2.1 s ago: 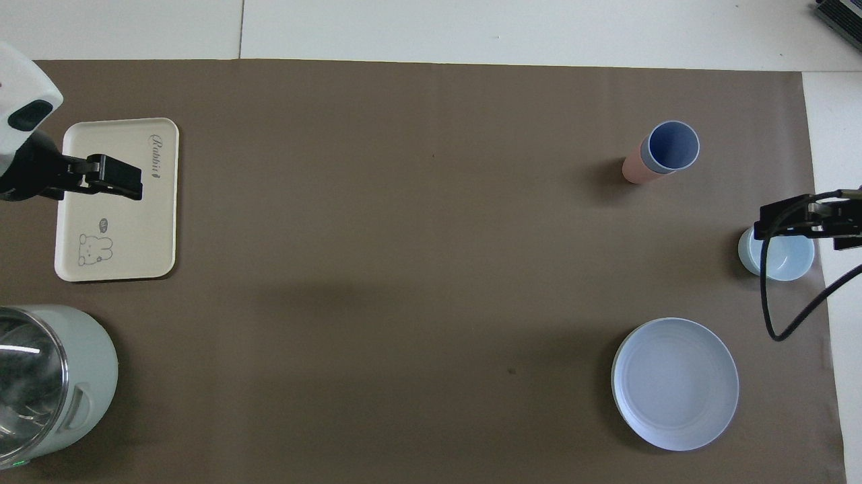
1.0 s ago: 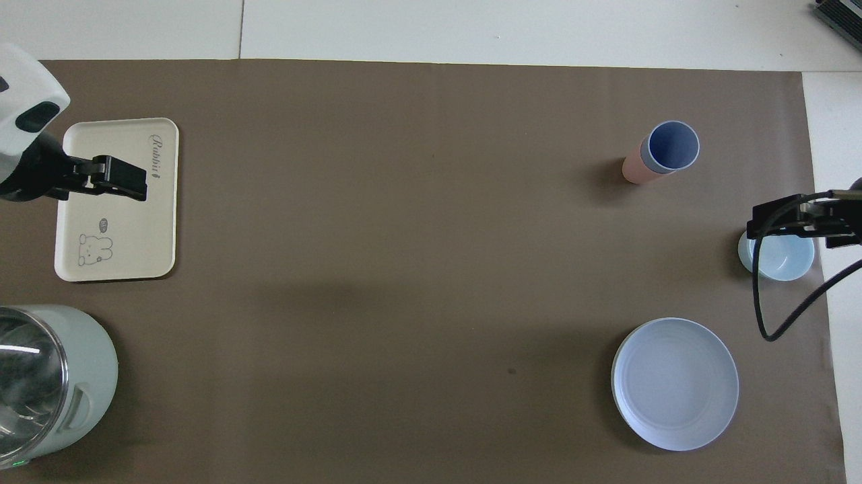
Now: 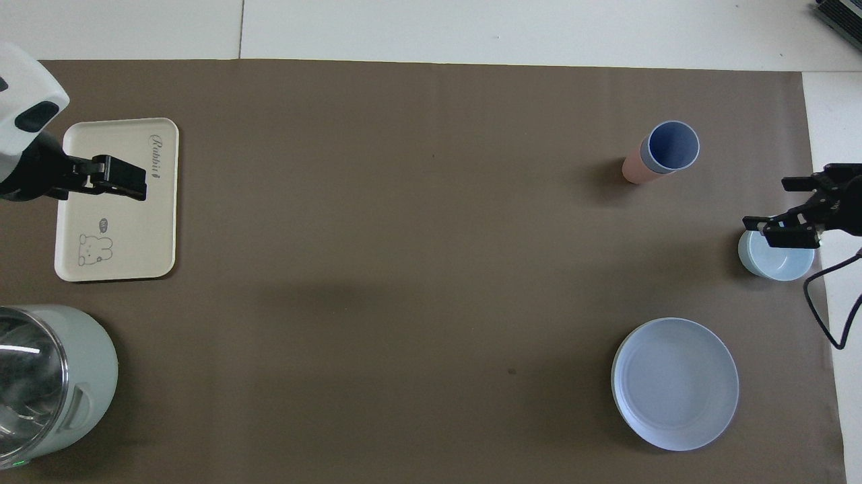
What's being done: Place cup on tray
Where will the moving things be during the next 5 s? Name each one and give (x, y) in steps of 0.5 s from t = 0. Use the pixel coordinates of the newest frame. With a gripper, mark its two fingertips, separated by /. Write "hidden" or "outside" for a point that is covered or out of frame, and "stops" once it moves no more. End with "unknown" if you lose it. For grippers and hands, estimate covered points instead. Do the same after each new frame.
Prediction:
blue cup: (665, 151) (665, 151) (665, 151) (665, 151) (665, 151) (663, 152) (663, 152) (665, 149) (665, 149) (669, 143) (673, 126)
pink cup: (652, 160) (652, 160) (652, 160) (652, 160) (652, 160) (651, 160) (651, 160) (652, 159) (651, 159) (655, 155) (660, 142)
robot's right gripper: (783, 184)/(746, 220) (729, 166)/(702, 202) (695, 168)/(671, 203) (686, 161)/(662, 196) (683, 154)/(658, 188) (671, 147)/(646, 181) (675, 143)/(649, 176) (672, 139)/(645, 172) (660, 136)/(633, 168) (662, 132)/(637, 161) (665, 116)/(639, 145)

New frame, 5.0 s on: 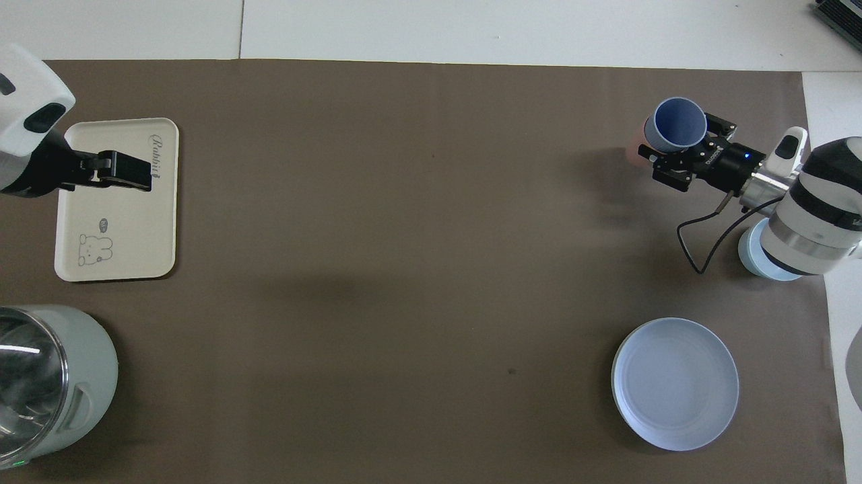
blue cup: (673, 128) (666, 108) (621, 121) (531, 150) (520, 153) (526, 151) (520, 149) (448, 123) (326, 88) (217, 73) (67, 132)
pink cup: (660, 142) (655, 129) (622, 142) (541, 174) (533, 176) (539, 174) (537, 175) (536, 175) (554, 165) (582, 152) (676, 138)
robot's left gripper: (144, 179)/(72, 179) (183, 171)/(121, 176) (338, 128)/(289, 148) (463, 101)/(417, 130) (513, 124)/(471, 144) (513, 146)/(494, 153) (496, 151)/(494, 152) (439, 122)/(436, 123) (261, 68)/(258, 69) (52, 86)/(49, 87) (37, 127)/(34, 128)
robot's right gripper: (665, 118)/(639, 146) (661, 103)/(632, 136) (608, 126)/(576, 160) (548, 148)/(515, 185) (546, 148)/(513, 188) (550, 145)/(517, 186) (547, 147)/(514, 188) (541, 148)/(509, 190) (562, 138)/(527, 178) (637, 101)/(601, 139) (682, 118)/(653, 152)

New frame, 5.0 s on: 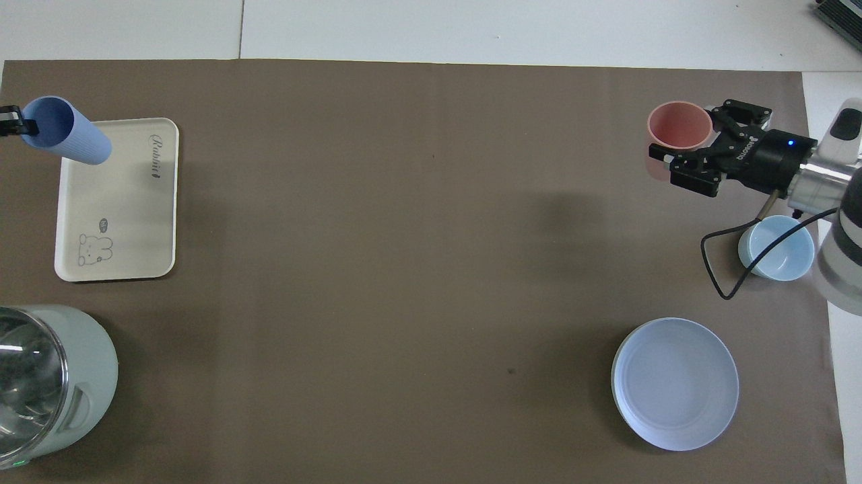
blue cup: (66, 130) (85, 157) (79, 164) (77, 167) (77, 167) (77, 167) hidden (77, 167) stops
pink cup: (676, 137) (676, 151) (662, 171) (661, 177) (668, 167) (658, 167) stops
robot's left gripper: (35, 125)/(32, 126) (50, 155)/(48, 155) (52, 148)/(20, 155) (103, 124)/(51, 130) (134, 147)/(68, 149) (133, 190)/(59, 190) (154, 189)/(80, 189) (153, 185)/(81, 189) (144, 178)/(73, 183) (147, 183)/(76, 186) (143, 186)/(71, 190)
robot's right gripper: (682, 116)/(652, 151) (674, 130)/(650, 164) (662, 148)/(641, 182) (666, 156)/(644, 188) (672, 146)/(648, 177) (662, 145)/(639, 174) (663, 146)/(638, 176) (669, 144)/(643, 178) (687, 132)/(660, 169) (738, 131)/(710, 169) (782, 166)/(736, 188)

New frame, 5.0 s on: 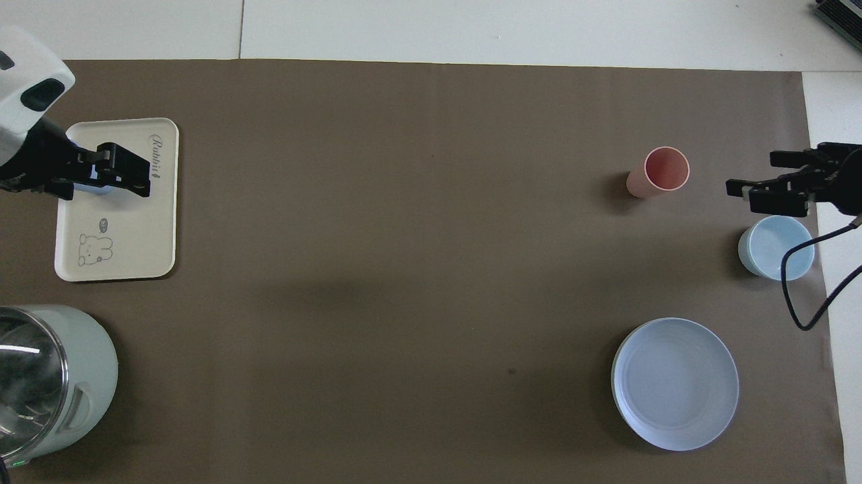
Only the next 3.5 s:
robot's right gripper: (787, 170)/(739, 190) (837, 230)/(775, 224) outside/(797, 249) (859, 248)/(781, 244) outside/(791, 244) outside/(786, 228) (859, 236)/(783, 232) (855, 241)/(779, 237)

